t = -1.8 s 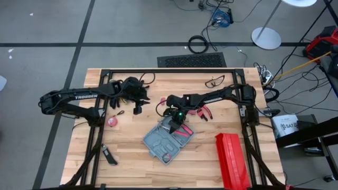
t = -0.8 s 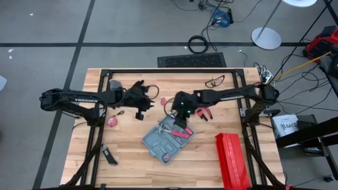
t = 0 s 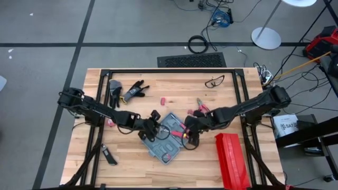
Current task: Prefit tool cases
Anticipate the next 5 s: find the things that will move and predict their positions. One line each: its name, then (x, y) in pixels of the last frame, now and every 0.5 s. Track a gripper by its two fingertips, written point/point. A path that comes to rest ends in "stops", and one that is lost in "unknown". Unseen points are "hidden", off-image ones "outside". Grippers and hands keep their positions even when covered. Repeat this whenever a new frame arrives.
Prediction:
gray plastic tool case: (168, 138) (168, 138) (168, 138) (166, 139) (164, 141) (162, 143) (162, 144) (161, 144) (161, 144) stops
pink-handled hammer: (174, 132) (174, 132) (174, 133) (174, 136) (174, 139) (175, 143) (175, 145) (174, 145) (172, 145) (171, 147) (169, 148)
pink-handled screwdriver: (183, 126) (183, 126) (183, 127) (183, 131) (181, 137) (180, 143) (180, 145) (180, 145) (179, 147) (178, 150) (178, 152)
small tape roll: (166, 157) (166, 157) (165, 158) (160, 157) (154, 157) (147, 156) (145, 156) (144, 157) (143, 157) (142, 156) (141, 155)
robot's left gripper: (160, 124)/(159, 126) (160, 126)/(158, 128) (161, 127)/(159, 129) (163, 125)/(162, 127) (168, 124)/(166, 126) (170, 119)/(169, 122) (168, 125)/(167, 128) (172, 129)/(170, 132) (174, 129)/(173, 132) (177, 129)/(176, 132) (176, 124)/(176, 127)
robot's right gripper: (186, 134)/(187, 129) (183, 135)/(184, 130) (181, 139)/(181, 135) (179, 139)/(180, 138) (174, 138)/(174, 138) (174, 139)/(174, 139) (190, 129)/(190, 129) (185, 131)/(185, 131) (181, 130)/(181, 130) (176, 130)/(176, 130) (175, 128)/(175, 128)

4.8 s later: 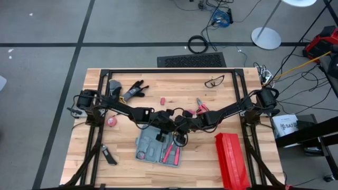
gray plastic tool case: (158, 146) (159, 146) (158, 146) (158, 146) (155, 147) (152, 147) (151, 147) (149, 147) (148, 146) (148, 146) (153, 142)
pink-handled hammer: (170, 148) (168, 147) (167, 148) (167, 148) (164, 148) (161, 148) (160, 148) (158, 148) (157, 147) (157, 147) (162, 142)
pink-handled screwdriver: (178, 152) (178, 151) (177, 152) (177, 152) (174, 152) (171, 152) (170, 153) (168, 151) (167, 150) (166, 150) (171, 144)
small tape roll: (140, 155) (141, 156) (140, 156) (140, 156) (137, 156) (134, 156) (133, 156) (132, 157) (131, 158) (130, 158) (137, 154)
robot's left gripper: (178, 127)/(177, 130) (169, 123)/(168, 126) (165, 126)/(163, 129) (165, 128)/(164, 131) (166, 130)/(165, 133) (169, 126)/(168, 129) (148, 122)/(148, 125) (151, 131)/(150, 134) (152, 126)/(151, 129) (142, 131)/(141, 134) (145, 132)/(145, 135)
robot's right gripper: (173, 130)/(173, 130) (181, 133)/(181, 133) (176, 133)/(176, 133) (178, 133)/(178, 133) (173, 133)/(173, 133) (164, 130)/(164, 130) (170, 132)/(170, 132) (168, 132)/(168, 132) (162, 130)/(162, 130) (166, 143)/(166, 143) (170, 138)/(170, 138)

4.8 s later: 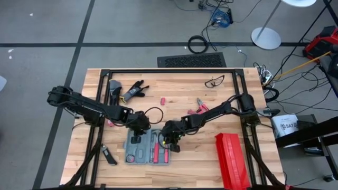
gray plastic tool case: (147, 146) (162, 135) (175, 129) stops
pink-handled hammer: (157, 147) (170, 134) (182, 127) stops
pink-handled screwdriver: (166, 150) (179, 134) (191, 126) stops
small tape roll: (130, 158) (147, 148) (160, 143) stops
robot's left gripper: (147, 131)/(146, 134) (148, 131)/(148, 134) (156, 122)/(156, 125) (160, 122)/(160, 125) (161, 122)/(161, 125) (161, 122)/(161, 124) (161, 122)/(161, 125) (163, 120)/(163, 123) stops
robot's right gripper: (168, 143)/(168, 143) (179, 129)/(179, 129) (186, 115)/(186, 115) (181, 113)/(182, 111) (184, 114)/(187, 108) (181, 116)/(184, 111) (176, 118)/(179, 114) (168, 124)/(170, 121) (182, 116)/(184, 113) (189, 112)/(189, 112) (187, 114)/(187, 114)

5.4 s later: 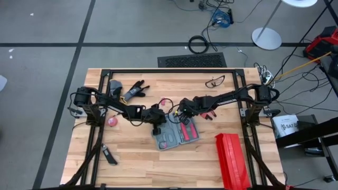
gray plastic tool case: (175, 130) (174, 131) (164, 128) (159, 127) (158, 129) stops
pink-handled hammer: (183, 127) (182, 129) (168, 130) (161, 131) (162, 131) (162, 129) (161, 127) (160, 125) (160, 125) (160, 124) (163, 121)
pink-handled screwdriver: (191, 126) (191, 128) (174, 136) (161, 144) (159, 147) (159, 147) (159, 147) (159, 147) (159, 149) (158, 149) (156, 147)
small tape roll: (163, 145) (161, 146) (150, 128) (143, 116) (143, 115) hidden hidden hidden hidden hidden (144, 114)
small pink bit holder: (163, 101) (163, 101) (164, 99) (167, 97) stops
robot's left gripper: (164, 122)/(164, 122) (164, 123)/(164, 123) (164, 120)/(164, 120) (165, 121)/(165, 121) (165, 116)/(165, 116) (144, 120)/(144, 120) (143, 119)/(143, 119) (142, 116)/(142, 116) (139, 120)/(139, 120) (140, 120)/(140, 120) (141, 118)/(141, 118)
robot's right gripper: (184, 114)/(184, 114) (182, 116)/(182, 116) (185, 122)/(185, 122) (165, 117)/(165, 117) (174, 116)/(174, 116) (178, 119)/(178, 119) (175, 117)/(175, 117) (162, 127)/(161, 121) (160, 129)/(159, 125) (162, 127)/(161, 125) (162, 125)/(162, 125)

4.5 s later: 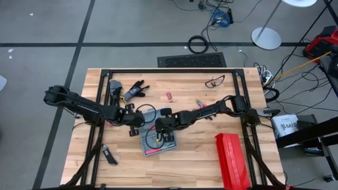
pink-handled hammer: (160, 124) (163, 121) (167, 119) (168, 119) (168, 120) (171, 120) (169, 124) (162, 131) (159, 134) (157, 136) (157, 137)
robot's left gripper: (140, 120)/(140, 120) (141, 118)/(141, 118) (139, 117)/(139, 117) (139, 117)/(139, 117) (139, 116)/(139, 116) (140, 116)/(140, 116) (137, 115)/(137, 115) (133, 106)/(133, 106) stops
robot's right gripper: (162, 127)/(161, 125) (162, 125)/(162, 125) (166, 120)/(166, 119) (169, 124)/(169, 118) (168, 124)/(168, 117) (169, 123)/(169, 120) (167, 125)/(167, 122) (162, 134)/(161, 132) (160, 138)/(160, 135) (158, 139)/(158, 136) (156, 142)/(156, 139)

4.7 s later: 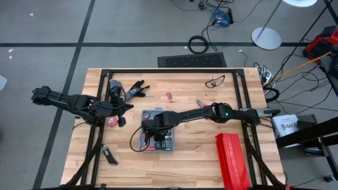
pink-handled hammer: (157, 137) (157, 137) (157, 138) (157, 140) (156, 141) (156, 141) (156, 141) (156, 141) (156, 140) (160, 135) (163, 131)
pink-handled screwdriver: (155, 149) (155, 149) (156, 149) (155, 150) (155, 151) (155, 151) (155, 151) (155, 151) (156, 150) (163, 144) (168, 139)
robot's left gripper: (134, 106)/(134, 106) (134, 106)/(134, 106) (134, 107)/(134, 107) (134, 108)/(134, 108) (134, 108)/(134, 108) (134, 108)/(134, 108) (135, 109)/(135, 109) (138, 116)/(138, 116) (150, 121)/(150, 121) (150, 126)/(150, 126) (149, 124)/(149, 124)
robot's right gripper: (157, 139)/(157, 137) (157, 142)/(157, 139) (156, 142)/(157, 137) (153, 136)/(153, 134) (153, 139)/(153, 139) (154, 140)/(154, 140) (155, 139)/(155, 139) (164, 152)/(164, 152) (167, 155)/(167, 155) (180, 135)/(180, 135) (163, 129)/(163, 129)

